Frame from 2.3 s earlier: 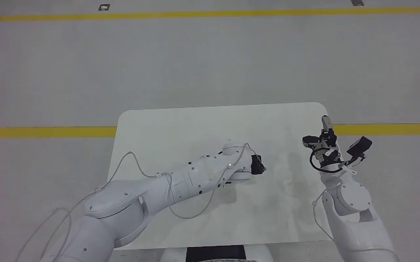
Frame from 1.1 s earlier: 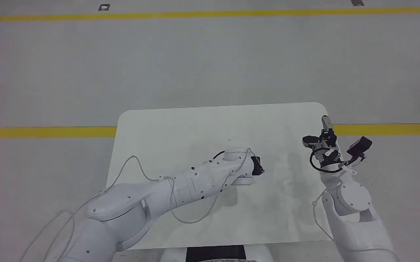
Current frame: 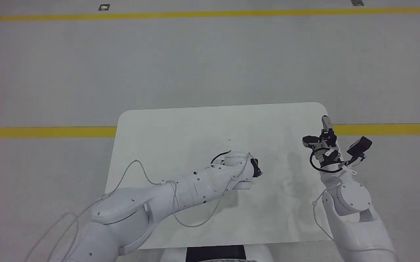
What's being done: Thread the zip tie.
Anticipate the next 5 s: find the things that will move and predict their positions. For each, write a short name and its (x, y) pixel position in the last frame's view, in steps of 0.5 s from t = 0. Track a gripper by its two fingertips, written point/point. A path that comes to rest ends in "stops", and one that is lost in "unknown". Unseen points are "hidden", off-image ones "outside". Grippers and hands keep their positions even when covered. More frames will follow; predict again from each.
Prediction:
robot's left gripper: (222, 170)/(222, 174) (223, 169)/(223, 170) (222, 160)/(223, 175) (227, 155)/(228, 176) (224, 146)/(231, 179) (222, 145)/(233, 179) (214, 152)/(240, 178) (213, 155)/(241, 177) (209, 152)/(239, 171) (209, 151)/(241, 166) (211, 153)/(242, 167)

